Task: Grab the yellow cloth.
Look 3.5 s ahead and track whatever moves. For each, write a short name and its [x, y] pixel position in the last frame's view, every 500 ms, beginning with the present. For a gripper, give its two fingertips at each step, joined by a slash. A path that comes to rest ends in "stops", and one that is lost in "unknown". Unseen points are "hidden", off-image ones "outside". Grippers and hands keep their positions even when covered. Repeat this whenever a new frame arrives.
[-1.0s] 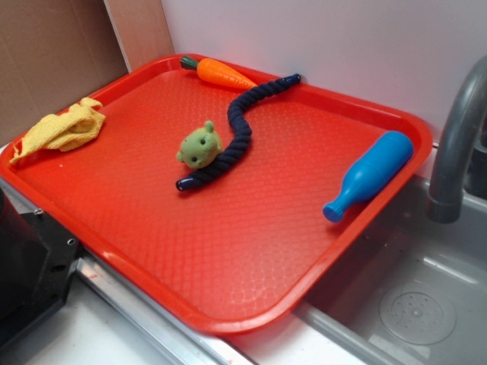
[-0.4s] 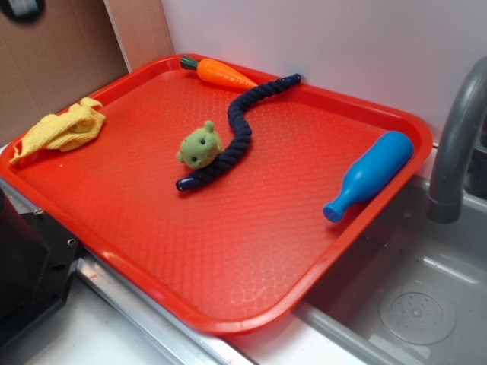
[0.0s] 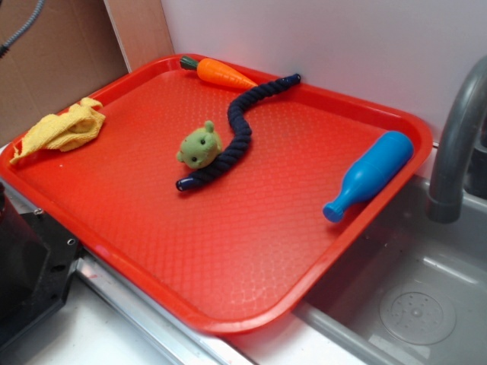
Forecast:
yellow cloth: [62, 129] [62, 129] [62, 129] [59, 135] [70, 128] [46, 104] [42, 13] [46, 2]
black robot gripper: outside outside [18, 135]/[31, 93] [40, 175]/[49, 128] [59, 165]/[62, 144] [23, 125]/[26, 107] [22, 20]/[24, 6] outside

